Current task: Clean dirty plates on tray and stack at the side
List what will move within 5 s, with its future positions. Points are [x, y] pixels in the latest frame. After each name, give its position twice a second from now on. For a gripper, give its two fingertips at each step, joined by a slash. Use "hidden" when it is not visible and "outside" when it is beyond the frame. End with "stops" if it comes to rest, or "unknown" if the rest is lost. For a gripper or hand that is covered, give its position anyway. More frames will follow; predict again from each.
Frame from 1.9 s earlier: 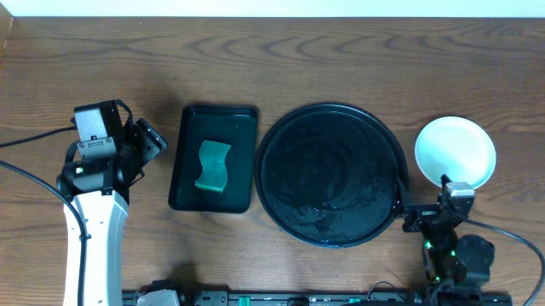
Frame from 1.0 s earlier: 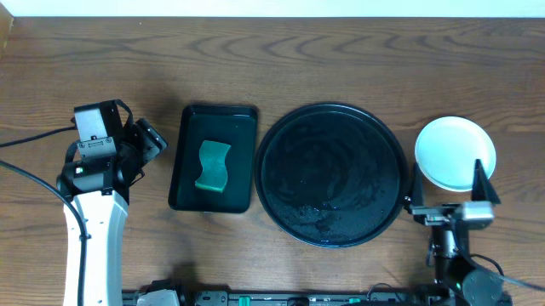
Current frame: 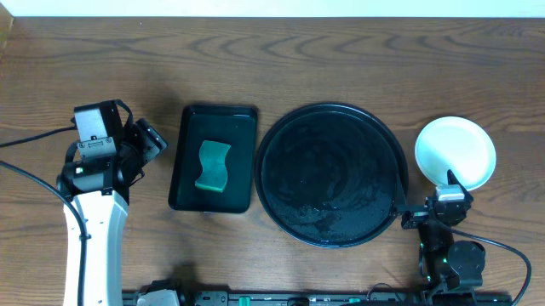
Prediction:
robot's left gripper: [122, 157]/[151, 134] [122, 157]/[151, 134] [122, 157]/[151, 134] [122, 157]/[151, 134] [122, 157]/[151, 134] [114, 154]/[144, 130] [92, 160]/[125, 135] [81, 176]/[116, 152] [91, 201]/[126, 179] [119, 214]/[150, 196] [121, 202]/[153, 188]

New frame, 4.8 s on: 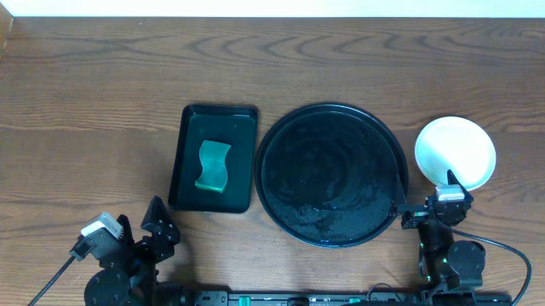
robot's left gripper: [124, 215]/[156, 198] [102, 177]/[138, 173] [113, 162]/[140, 163] [129, 161]/[153, 162] [145, 166]/[167, 160] [154, 179]/[181, 169] [151, 176]/[186, 172] stops

